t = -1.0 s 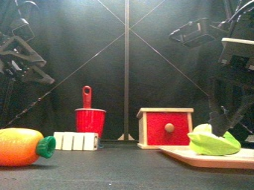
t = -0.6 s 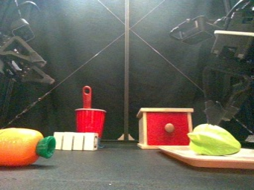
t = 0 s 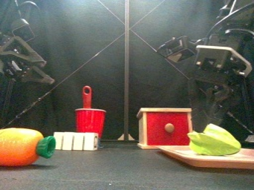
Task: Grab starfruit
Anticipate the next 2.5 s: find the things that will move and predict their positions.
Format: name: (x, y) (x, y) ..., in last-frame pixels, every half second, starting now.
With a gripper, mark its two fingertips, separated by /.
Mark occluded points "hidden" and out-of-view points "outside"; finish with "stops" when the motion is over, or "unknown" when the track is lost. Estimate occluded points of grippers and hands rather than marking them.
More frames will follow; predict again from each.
green starfruit: (214, 140) (215, 141) (214, 141) (213, 141) (210, 131) (208, 125)
right gripper: (199, 132)/(212, 128) (208, 156)/(214, 144) (204, 156)/(210, 146) (203, 155)/(208, 146) (201, 145)/(206, 137) (200, 139)/(205, 132)

